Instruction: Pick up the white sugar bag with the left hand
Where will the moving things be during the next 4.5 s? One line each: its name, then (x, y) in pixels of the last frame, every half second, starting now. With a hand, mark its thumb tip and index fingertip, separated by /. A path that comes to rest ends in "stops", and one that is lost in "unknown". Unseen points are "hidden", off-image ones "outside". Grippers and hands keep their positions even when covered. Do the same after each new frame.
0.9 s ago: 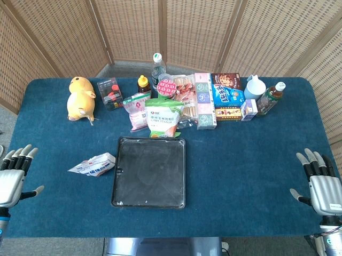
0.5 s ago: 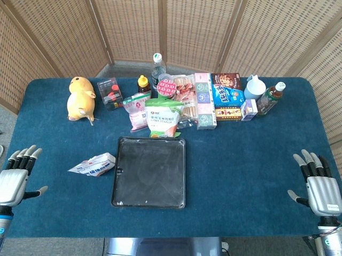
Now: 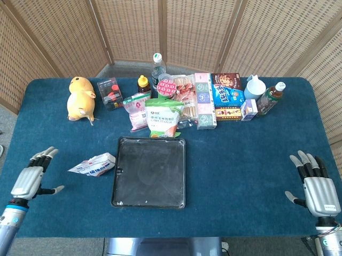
white sugar bag: (95, 165) (95, 165) (95, 165) (96, 162) (96, 161) (99, 160) (108, 159) (117, 158) (109, 150) (100, 141)
left robot hand: (64, 187)/(57, 150) (92, 179)/(84, 144) (100, 179)/(92, 145) (100, 173)/(95, 149) (96, 169)/(94, 151) (92, 168)/(93, 151) (99, 167)/(102, 150) (107, 166)/(109, 150) (102, 159)/(100, 143) (95, 150)/(89, 135)

